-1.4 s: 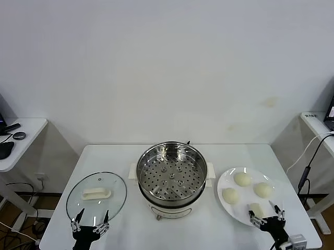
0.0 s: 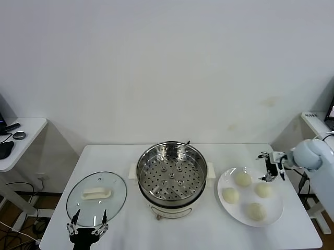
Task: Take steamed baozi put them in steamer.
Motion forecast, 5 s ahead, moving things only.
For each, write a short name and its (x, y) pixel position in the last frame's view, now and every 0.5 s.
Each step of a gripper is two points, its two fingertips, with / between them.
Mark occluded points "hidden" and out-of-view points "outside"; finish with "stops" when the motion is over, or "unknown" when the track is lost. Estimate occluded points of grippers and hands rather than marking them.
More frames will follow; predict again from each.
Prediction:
white baozi: (243, 179) (243, 179) (243, 179) (241, 176) (236, 166) (231, 157) (206, 145) (174, 137) (171, 148) (170, 155) (169, 157)
robot's left gripper: (79, 209)/(104, 209) (78, 208)/(104, 208) (78, 208)/(104, 208) (79, 207)/(104, 208) (79, 208)/(105, 208) (80, 206)/(105, 207) (76, 202)/(102, 202) (75, 201)/(101, 200) (72, 200)/(99, 199) stops
robot's right gripper: (254, 161)/(256, 180) (242, 167)/(246, 185) (240, 172)/(245, 189) (240, 172)/(245, 189) (241, 174)/(242, 182) (234, 161)/(236, 168) (196, 131)/(199, 139) (167, 137)/(175, 142) (167, 149)/(175, 151) (165, 157)/(174, 158) (161, 156)/(178, 160)

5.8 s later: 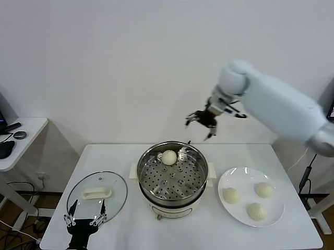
white baozi: (231, 195) (231, 195) (231, 195) (231, 195) (231, 195) (232, 193) (234, 191) (236, 188) (234, 171) (207, 152) (173, 157)
robot's left gripper: (76, 200)/(103, 199) (79, 200)/(105, 201) (77, 202)/(103, 202) (78, 202)/(103, 202) (78, 202)/(104, 202) (79, 202)/(104, 202) (81, 203)/(106, 203) (84, 200)/(109, 201) (87, 194)/(112, 195) (83, 189)/(109, 189) (81, 184)/(108, 184)
robot's right gripper: (192, 129)/(209, 142) (232, 152)/(242, 171) (236, 177)/(242, 195) (233, 186)/(238, 204) (228, 187)/(232, 205) (227, 187)/(231, 205) (228, 191)/(231, 205) (233, 185)/(235, 198) (233, 165)/(236, 178) (204, 145)/(207, 158) (170, 154)/(172, 167)

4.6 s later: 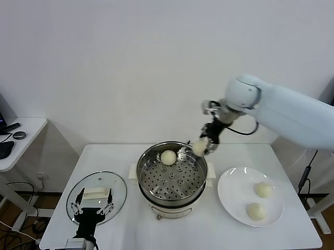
white baozi: (200, 148) (166, 159) (157, 169) (150, 177) stops
robot's left gripper: (83, 188)/(109, 188) (82, 184)/(108, 184) (81, 183)/(107, 183) (81, 182)/(107, 182) (83, 183)/(109, 183) (86, 190)/(111, 190) (84, 198)/(109, 198) (83, 201)/(107, 200) stops
robot's right gripper: (196, 145)/(198, 158) (165, 158)/(167, 170) (151, 171)/(153, 184) (149, 170)/(152, 187) (166, 145)/(169, 164) (220, 143)/(223, 162) (247, 179)/(252, 199) (255, 197)/(263, 217) (256, 201)/(263, 221) (254, 205)/(261, 225) (254, 207)/(259, 222)

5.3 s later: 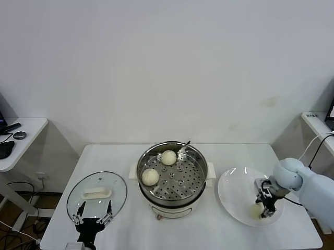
white baozi: (257, 210) (248, 181) (210, 145) (183, 159) (174, 179) (171, 185) (169, 187) (167, 190) stops
robot's left gripper: (84, 201)/(109, 200) (84, 196)/(109, 195) (80, 193)/(105, 191) (79, 192)/(105, 190) (79, 191)/(104, 189) (80, 190)/(105, 188) (81, 188)/(106, 187) (82, 189)/(107, 188) (83, 191)/(108, 190) (82, 197)/(106, 196) (81, 200)/(106, 199)
robot's right gripper: (255, 208)/(259, 219) (245, 177)/(248, 188) (205, 143)/(211, 154) (176, 159)/(188, 165) (167, 182)/(180, 183) (164, 193)/(177, 192) (156, 182)/(178, 181) (182, 139)/(199, 155) (240, 148)/(245, 167) (261, 173)/(266, 192) (261, 179)/(267, 197)

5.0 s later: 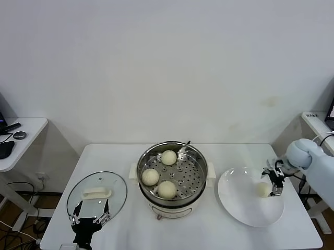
white baozi: (263, 190) (263, 190) (263, 190) (263, 189) (252, 184) (224, 173) (196, 162) (183, 162) (185, 167) (186, 170) (186, 170)
robot's left gripper: (81, 200)/(106, 199) (81, 201)/(106, 199) (82, 201)/(106, 200) (83, 201)/(107, 200) (85, 198)/(109, 197) (85, 190)/(109, 189) (81, 183)/(107, 182) (80, 180)/(106, 180) (80, 180)/(106, 179) (79, 181)/(105, 179) (83, 181)/(108, 179)
robot's right gripper: (261, 179)/(267, 197) (258, 180)/(264, 198) (259, 184)/(265, 201) (260, 185)/(265, 199) (260, 183)/(262, 190) (229, 152)/(231, 159) (191, 151)/(192, 159) (184, 162)/(186, 170) (185, 160)/(188, 174) (186, 150)/(189, 168) (182, 98)/(174, 117)

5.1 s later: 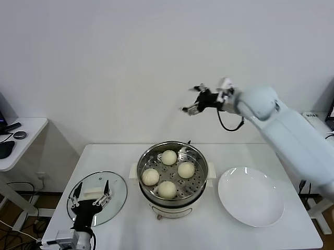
glass lid with cream handle: (97, 198) (97, 198) (97, 198) (97, 198) (97, 198) (97, 198) (97, 198) (97, 197) (95, 197) (89, 193) (80, 181)
robot's left gripper: (81, 182)/(106, 180) (67, 178)/(94, 177) (75, 165)/(90, 175) (86, 180)/(92, 192) (88, 186)/(93, 198) (87, 183)/(91, 194) (88, 176)/(92, 187) (87, 173)/(91, 184) (87, 176)/(89, 182) (82, 178)/(82, 179) (65, 160)/(66, 162)
robot's right gripper: (189, 89)/(178, 107) (241, 103)/(222, 107) (264, 146)/(244, 144) (268, 161)/(249, 157) (271, 165)/(252, 161) (272, 168)/(253, 163) (272, 170)/(253, 165) (272, 171)/(253, 166) (272, 171)/(253, 166) (272, 172)/(253, 167) (272, 175)/(253, 170)

